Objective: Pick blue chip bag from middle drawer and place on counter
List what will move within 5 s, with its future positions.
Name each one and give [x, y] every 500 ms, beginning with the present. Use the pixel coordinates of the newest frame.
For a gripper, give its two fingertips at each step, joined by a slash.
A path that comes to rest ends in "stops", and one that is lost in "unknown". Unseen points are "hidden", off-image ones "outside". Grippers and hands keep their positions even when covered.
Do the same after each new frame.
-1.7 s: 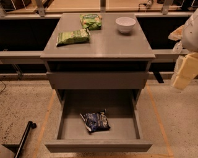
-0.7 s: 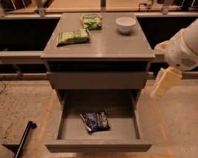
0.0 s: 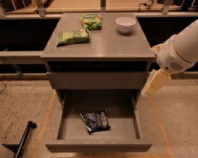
robot gripper: [144, 95]/[151, 49] [135, 103]/[143, 60] [126, 110]/[134, 71] [116, 116]/[125, 81] [113, 118]/[123, 85] [110, 119]/[121, 87] [106, 121]/[117, 92] [104, 123]/[114, 98] [102, 124]/[112, 101] [101, 125]/[110, 104] [100, 124]/[108, 106]

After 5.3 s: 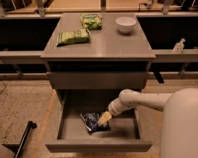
blue chip bag: [96, 121] [96, 121] [96, 122] [94, 124] [94, 126] [95, 121] [95, 118] [100, 110] [107, 98] [113, 84] [113, 82]
gray open drawer: [98, 120] [98, 120] [98, 120] [98, 122] [98, 127] stops
robot gripper: [99, 123]/[106, 107] [96, 124]/[103, 109] [93, 126]/[100, 111] [93, 125]/[97, 117] [93, 125]/[95, 119] [93, 121]/[96, 115] [94, 117]/[97, 111] [99, 109]/[102, 103] [106, 98]/[110, 91] [113, 83]/[117, 76] [112, 82]/[116, 74]

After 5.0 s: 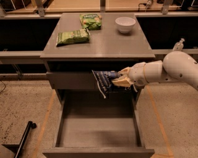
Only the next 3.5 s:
blue chip bag: [113, 82] [113, 65] [114, 47] [113, 37] [111, 40] [113, 36] [112, 32] [113, 35]
robot gripper: [112, 82]/[116, 74] [112, 65]/[117, 56] [113, 48]/[117, 38] [112, 37]/[117, 28] [110, 41]/[115, 33] [112, 37]/[116, 29] [112, 33]/[116, 26] [110, 35]/[115, 24]

